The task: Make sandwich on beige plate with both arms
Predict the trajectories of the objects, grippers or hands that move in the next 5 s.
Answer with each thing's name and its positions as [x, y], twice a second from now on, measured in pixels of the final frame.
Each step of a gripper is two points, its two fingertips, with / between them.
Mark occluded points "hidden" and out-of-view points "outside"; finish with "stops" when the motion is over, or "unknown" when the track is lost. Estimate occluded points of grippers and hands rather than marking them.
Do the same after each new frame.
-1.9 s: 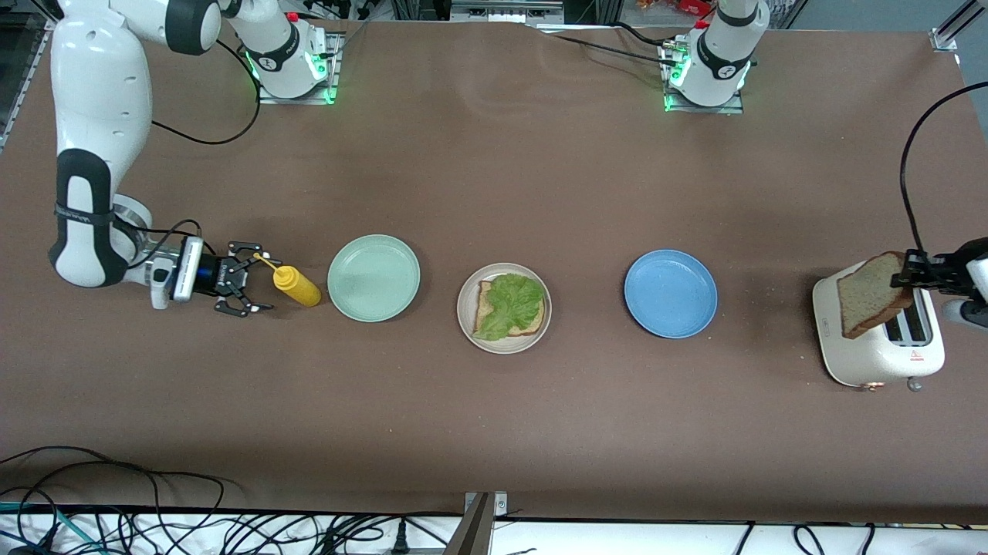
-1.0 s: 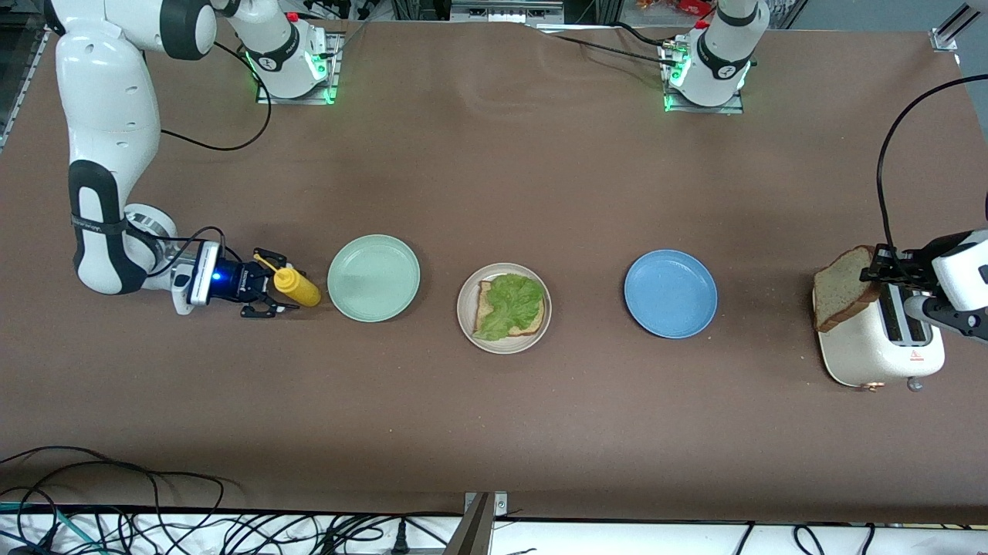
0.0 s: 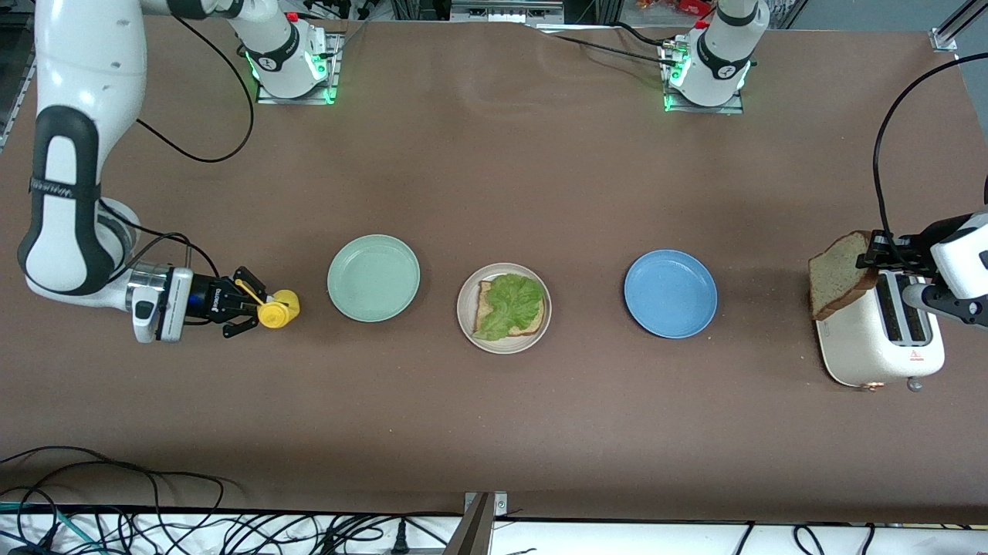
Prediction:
yellow mustard bottle: [275, 310] [331, 311] [378, 307] [391, 290] [394, 287] [368, 295] [342, 303] [317, 318] [272, 319] [262, 301] [259, 286]
bread slice: [840, 274] [842, 274] [843, 274] [843, 274] [841, 274] [834, 272] [827, 270] [798, 263] [758, 258] [723, 256] [681, 252]
robot's left gripper: [859, 262]/[864, 263] [861, 261]/[865, 263] [862, 261]/[866, 263] [862, 261]/[867, 263] [862, 261]/[867, 263] [853, 261]/[858, 263] [846, 260]/[851, 262] [815, 251]/[819, 253] [775, 249]/[779, 251] [739, 247]/[743, 250] [701, 245]/[704, 247]
robot's right gripper: [288, 312]/[289, 307] [332, 315]/[333, 314] [373, 301]/[374, 300] [388, 296]/[388, 295] [402, 292]/[402, 291] [387, 300]/[388, 298] [349, 308]/[350, 306] [309, 316]/[310, 315] [278, 320]/[279, 319] [274, 305]/[275, 304] [277, 288]/[278, 286]

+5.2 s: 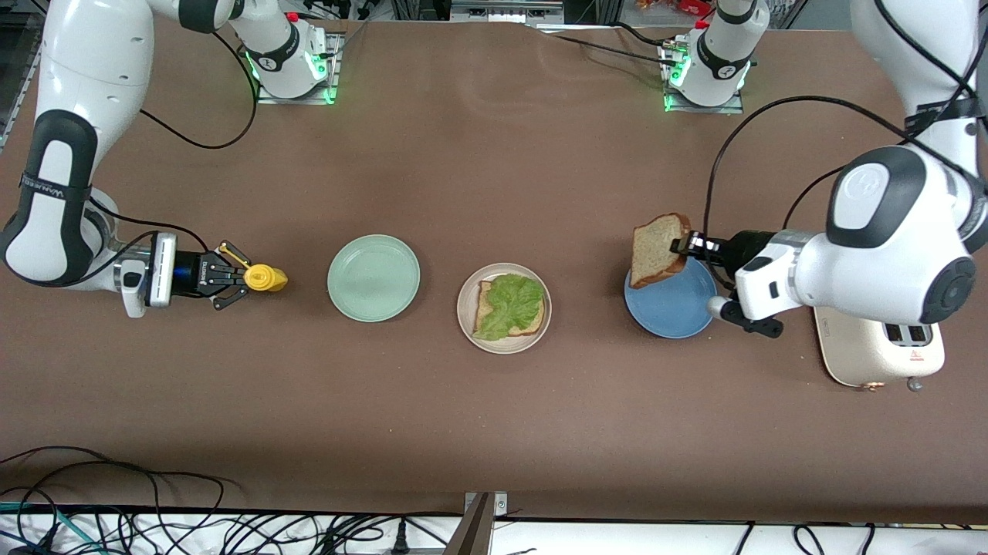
yellow mustard bottle: [259, 276] [279, 273] [284, 273] [289, 273] stops
bread slice: [659, 250] [614, 261] [588, 267] [557, 270] [526, 279] [506, 285] [499, 290] [498, 296] [499, 303] stops
robot's left gripper: [673, 244]/[677, 246] [626, 256]/[630, 258] [596, 264]/[600, 265] [570, 266]/[573, 267] [538, 277]/[541, 278] [518, 279]/[520, 279] [509, 287]/[512, 287] [502, 293]/[505, 293] [507, 299]/[517, 299] [516, 307]/[546, 306] [555, 315]/[587, 317]
robot's right gripper: [276, 280]/[276, 278] [292, 277]/[292, 275] [299, 275]/[299, 274] [300, 277]/[300, 272] [297, 293]/[300, 262] [262, 301]/[268, 261] [220, 310]/[227, 269] [186, 329]/[193, 287] [161, 337]/[170, 295] [150, 329]/[172, 291] [129, 290]/[180, 263]

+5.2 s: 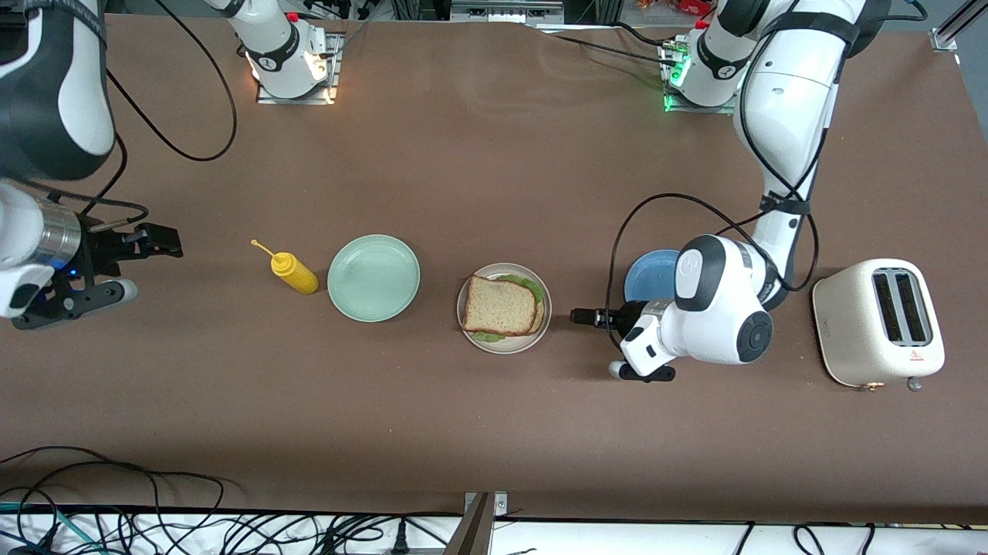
robot's left gripper: [572, 314]/[607, 318] [630, 309]/[669, 315] [693, 304]/[738, 310] [746, 301]/[797, 305] [794, 273]/[851, 276] [817, 236]/[877, 239] [828, 187]/[893, 191] [835, 167]/[902, 170] stops
robot's right gripper: [121, 270]/[178, 252] [111, 232]/[173, 226] [49, 198]/[117, 197] [94, 210]/[153, 207] [73, 230]/[133, 226] [50, 217]/[114, 213] [51, 217]/[115, 212] [63, 218]/[127, 212] [72, 210]/[135, 202] stops

